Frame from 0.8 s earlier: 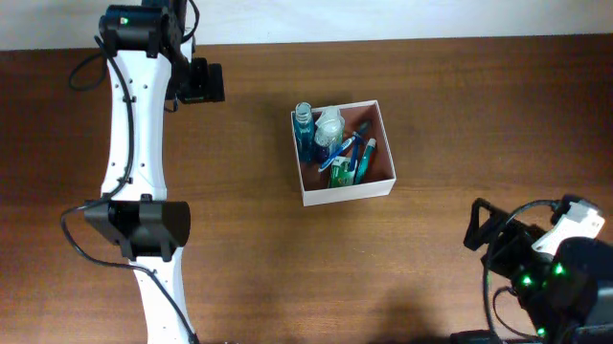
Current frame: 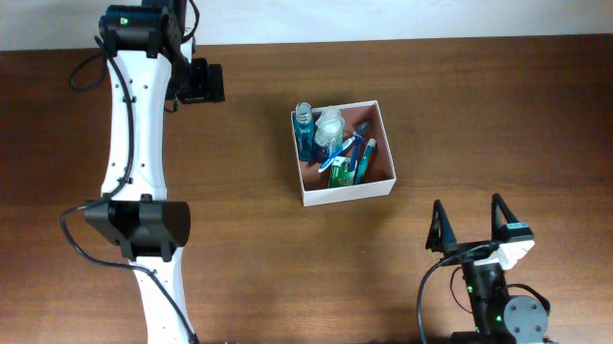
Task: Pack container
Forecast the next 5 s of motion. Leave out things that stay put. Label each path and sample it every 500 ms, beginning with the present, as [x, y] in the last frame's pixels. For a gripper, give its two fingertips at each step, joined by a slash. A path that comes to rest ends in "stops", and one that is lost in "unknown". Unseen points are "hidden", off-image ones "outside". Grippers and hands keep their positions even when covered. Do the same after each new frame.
robot's left gripper: [167, 105]/[217, 99] [167, 105]/[217, 99] [167, 105]/[217, 99] [167, 105]/[217, 99] [167, 105]/[217, 99] [159, 104]/[210, 100] [184, 96]/[236, 94] [165, 194]/[218, 190] [156, 233]/[205, 225] [166, 219]/[215, 218] [160, 219]/[210, 218]
robot's right gripper: [437, 201]/[488, 195] [435, 205]/[485, 200] [429, 210]/[476, 206] stops

